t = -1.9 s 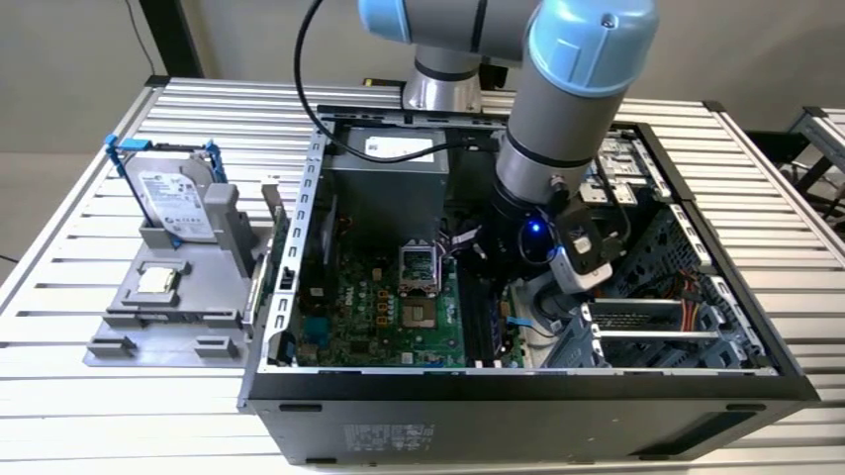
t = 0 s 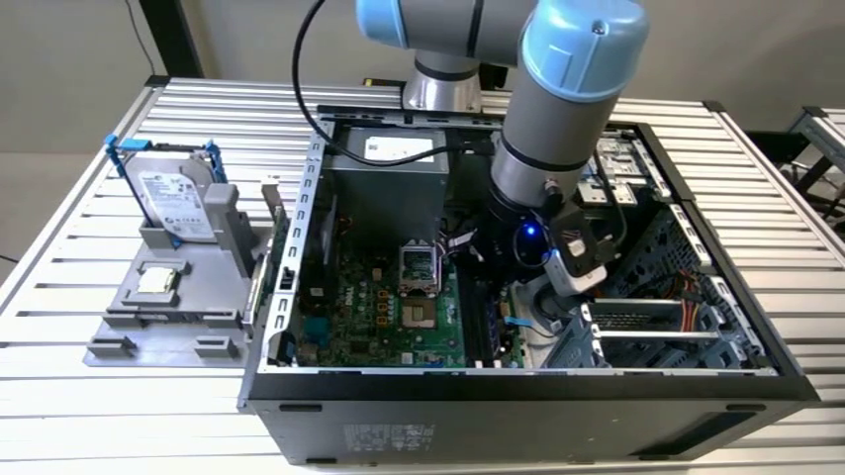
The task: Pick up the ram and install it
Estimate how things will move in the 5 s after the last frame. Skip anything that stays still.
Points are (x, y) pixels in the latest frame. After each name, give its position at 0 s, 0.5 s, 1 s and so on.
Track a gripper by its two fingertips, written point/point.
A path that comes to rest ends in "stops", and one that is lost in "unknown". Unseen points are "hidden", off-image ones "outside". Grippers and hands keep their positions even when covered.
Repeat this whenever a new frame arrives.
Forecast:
gripper: (488, 297)/(488, 297) (524, 292)/(455, 289) (526, 286)/(456, 283) (530, 278)/(458, 274) (492, 282)/(492, 282) stops

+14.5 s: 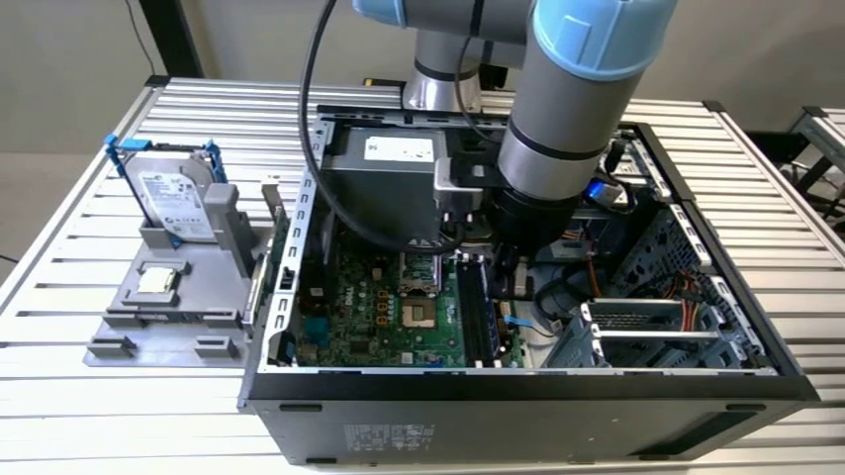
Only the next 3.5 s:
gripper: (495, 294)/(495, 294) (494, 298)/(494, 298) (491, 300)/(491, 300) (490, 305)/(490, 305) (490, 302)/(490, 302) (495, 291)/(495, 291) (499, 279)/(499, 279) (501, 274)/(501, 274)

